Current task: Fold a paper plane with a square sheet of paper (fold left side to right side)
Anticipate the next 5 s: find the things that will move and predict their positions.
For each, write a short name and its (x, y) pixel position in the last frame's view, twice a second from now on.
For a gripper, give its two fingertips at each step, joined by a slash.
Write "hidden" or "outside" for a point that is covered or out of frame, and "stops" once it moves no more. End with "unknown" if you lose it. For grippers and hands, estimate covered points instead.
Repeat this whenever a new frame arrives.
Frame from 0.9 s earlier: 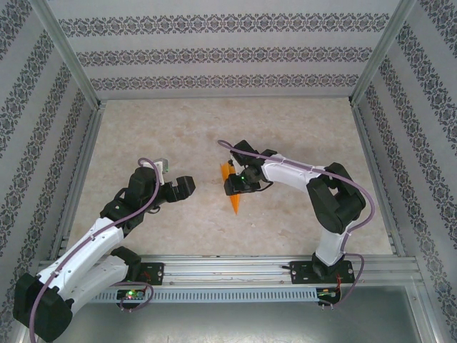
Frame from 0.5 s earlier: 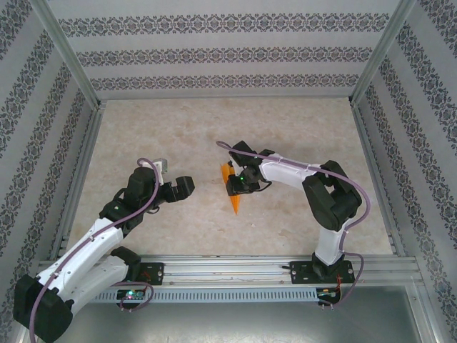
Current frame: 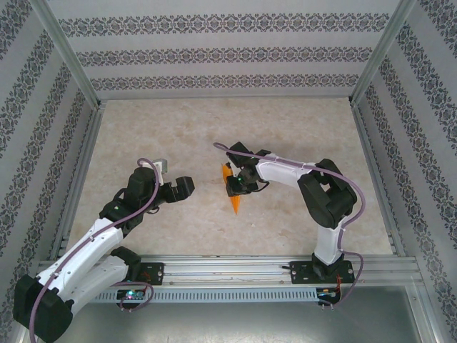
orange paper plane: (231, 185) (230, 186) (232, 175) (233, 155) (233, 145) (235, 147) (235, 148) (237, 149) stops
robot's right gripper: (229, 192)/(234, 191) (228, 194)/(231, 193) (233, 191)/(233, 191) (232, 152)/(233, 152) (233, 150)/(233, 150) (236, 156)/(236, 156) (234, 156)/(237, 156) (233, 156)/(241, 156) stops

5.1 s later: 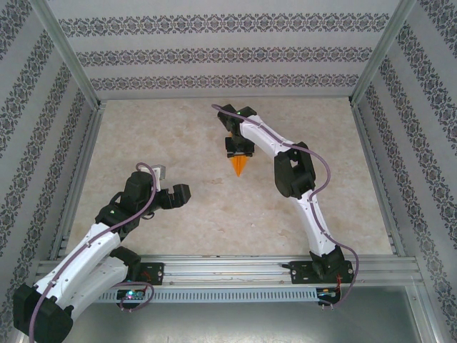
robot's left gripper: (166, 190)/(188, 188) (162, 188)/(184, 185) (151, 183)/(174, 177) (149, 177)/(173, 170) (149, 175)/(172, 167) (148, 175)/(171, 167) (147, 175)/(170, 167) (147, 175)/(170, 167) (139, 170)/(164, 164) (130, 168)/(156, 165) (140, 159)/(165, 160)
robot's right gripper: (233, 155)/(244, 154) (236, 150)/(251, 148) (261, 158)/(283, 155) (292, 164)/(319, 166) (305, 167)/(331, 171) (304, 176)/(330, 179) (299, 168)/(323, 169) (295, 161)/(320, 160) (297, 154)/(322, 154) stops

